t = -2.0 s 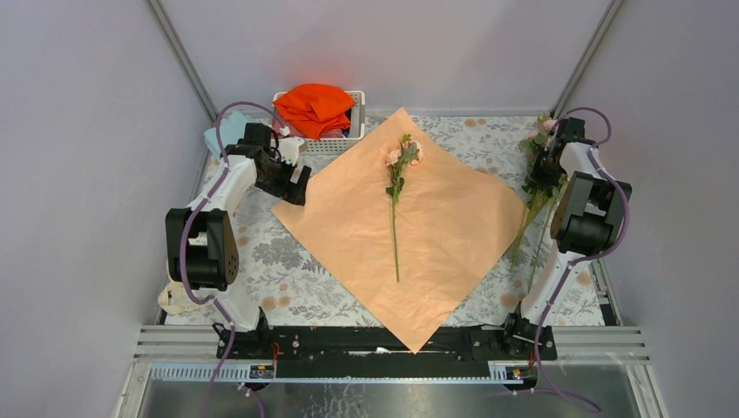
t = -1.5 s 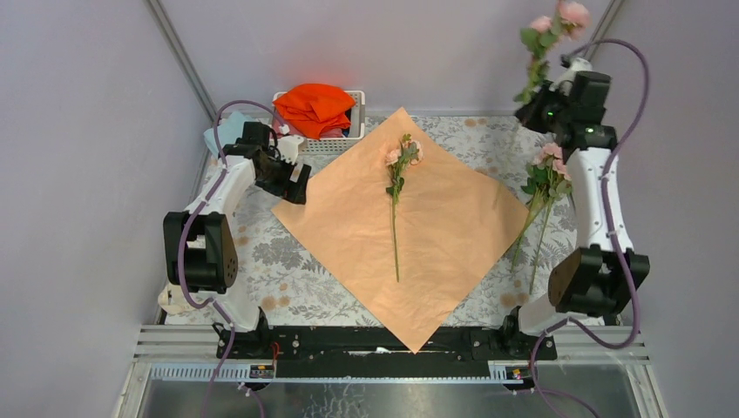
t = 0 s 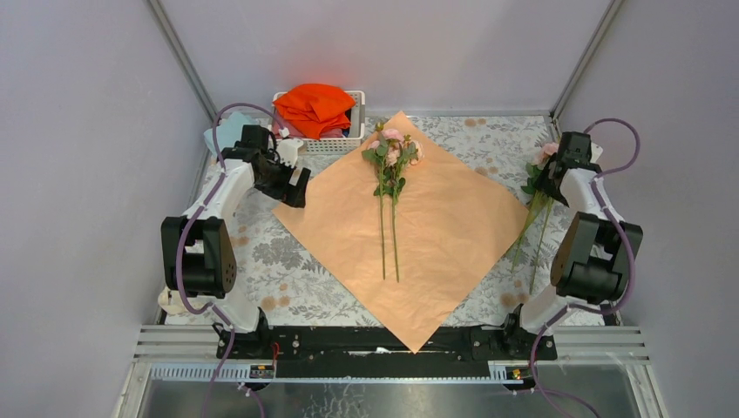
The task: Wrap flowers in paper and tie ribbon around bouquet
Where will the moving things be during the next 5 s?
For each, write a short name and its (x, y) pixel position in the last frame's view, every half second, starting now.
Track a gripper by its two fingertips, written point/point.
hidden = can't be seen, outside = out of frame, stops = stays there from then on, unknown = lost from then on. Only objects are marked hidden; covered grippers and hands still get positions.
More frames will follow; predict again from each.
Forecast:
pink rose stem: (546, 211) (537, 209) (560, 85) (418, 171) (387, 191) stops
pale pink rose stem: (542, 203) (542, 203) (542, 203) (542, 203) (542, 203) (541, 199) (541, 194) (540, 188) (474, 121) (405, 179) (420, 188)
robot's right gripper: (545, 191)/(566, 203) (547, 214)/(547, 214) (556, 133)/(556, 133) (394, 161)/(394, 161) (382, 179)/(403, 179) (541, 168)/(555, 176) (530, 201)/(541, 206) (536, 193)/(536, 193) (484, 110)/(484, 110) (404, 181)/(404, 181) (492, 143)/(523, 154)

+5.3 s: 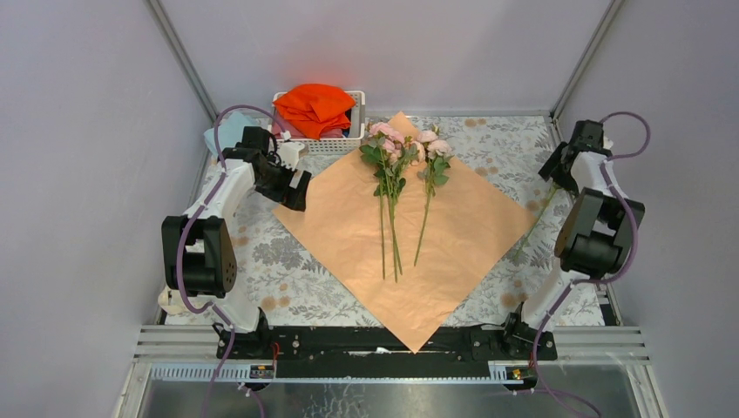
peach rose stem: (553, 199) (518, 161) (478, 117) (440, 144) (415, 194) stops
robot's left gripper: (281, 197)/(304, 208) (281, 197)/(304, 208) (281, 197)/(304, 208) (282, 197)/(305, 209) (288, 198)/(310, 212) (341, 236)/(344, 266) (336, 257)/(336, 288) (336, 256)/(337, 287) (337, 256)/(339, 286) stops
robot's right gripper: (548, 180)/(574, 196) (547, 201)/(547, 201) (546, 133)/(546, 133) (404, 181)/(404, 181) (392, 189)/(417, 185) (417, 235)/(439, 226) (429, 344)/(412, 317) (426, 344)/(412, 329) (425, 343)/(417, 333) (410, 322)/(403, 311) (404, 298)/(404, 298)

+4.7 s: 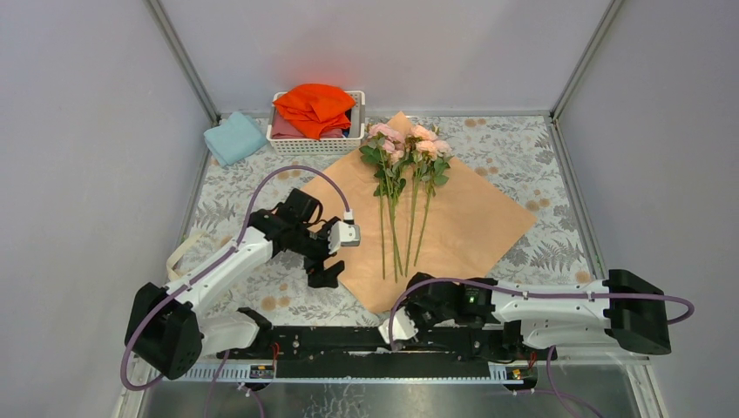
peach and green wrapping paper: (404, 219) (403, 215) (402, 211) (401, 209) stops
robot's left gripper: (337, 257)/(339, 286) (355, 256)/(355, 284) (374, 265)/(372, 292) (377, 261)/(377, 261) (365, 248)/(365, 248) (362, 247)/(362, 247) (363, 229)/(367, 235) (358, 262)/(360, 265) stops
robot's right gripper: (409, 318)/(402, 307) (400, 290)/(400, 290) (396, 271)/(396, 271) (398, 262)/(404, 235) (402, 255)/(420, 237) (416, 251)/(416, 251) (416, 244)/(416, 244) (418, 241)/(422, 240) (415, 246)/(415, 246) (437, 266)/(437, 266) (476, 251)/(476, 251)

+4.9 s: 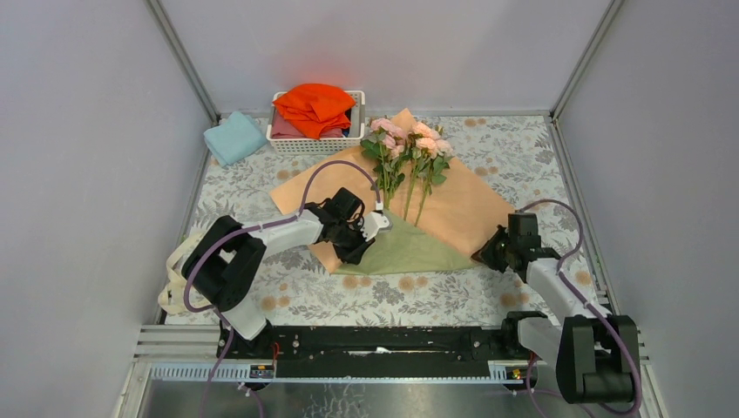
robot's left gripper: (357, 260)/(358, 262) (357, 260)/(358, 262) (335, 274)/(335, 279) (354, 234)/(356, 240) (396, 238)/(402, 244) stops
robot's right gripper: (473, 256)/(473, 256) (414, 236)/(414, 236) (421, 256)/(421, 256) (421, 256)/(421, 256) (422, 257)/(422, 257) (438, 258)/(449, 264) (449, 260)/(460, 273) (458, 260)/(458, 260) (451, 236)/(451, 236) (436, 257)/(459, 272) (444, 250)/(450, 254)

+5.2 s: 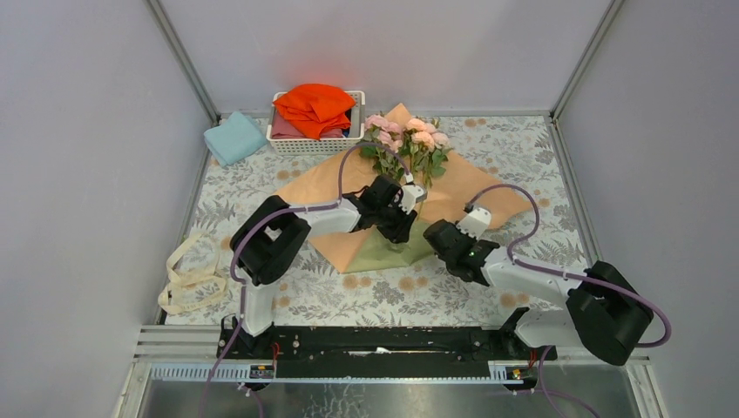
peach and green wrapping paper: (401, 197) (383, 195) (372, 193) (365, 191) stops
robot's left gripper: (400, 232)/(406, 238) (402, 228)/(408, 234) (394, 224)/(402, 230) (363, 191)/(378, 193) (365, 188)/(377, 186) (366, 185)/(377, 184) (380, 194)/(380, 194) (368, 203)/(368, 203) (365, 205)/(365, 205) stops
robot's right gripper: (447, 245)/(447, 245) (432, 235)/(432, 235) (402, 234)/(402, 234) (390, 237)/(390, 237) (387, 236)/(387, 236) (387, 236)/(387, 236) (385, 236)/(386, 234) (383, 252)/(397, 236) (387, 245)/(387, 245) (411, 267)/(416, 265) (383, 247)/(393, 249)

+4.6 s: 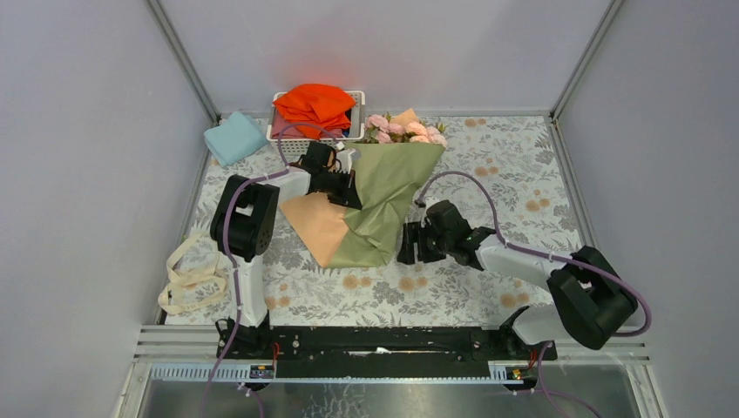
peach and green wrapping paper: (363, 194) (363, 195) (361, 203) (360, 207) stops
pink rose stem: (381, 188) (381, 189) (381, 197) (380, 201) stops
pink rose stem: (383, 185) (382, 186) (382, 194) (381, 197) stops
peach rose stem: (406, 189) (405, 192) (405, 199) (404, 201) stops
robot's left gripper: (360, 206)/(360, 206) (359, 208)/(359, 208) (359, 216)/(359, 216) (360, 225)/(360, 225) (358, 224)/(358, 224) (357, 224)/(357, 224) (358, 225)/(358, 225) (358, 223)/(358, 223) (368, 187)/(374, 195) (369, 243)/(371, 245) (365, 249)/(366, 251)
robot's right gripper: (398, 259)/(417, 256) (390, 250)/(390, 250) (402, 262)/(402, 262) (400, 237)/(404, 237) (410, 196)/(410, 196) (433, 171)/(442, 172) (417, 199)/(429, 200) (394, 265)/(396, 265) (396, 265)/(397, 265) (395, 267)/(397, 267) (385, 259)/(386, 259)

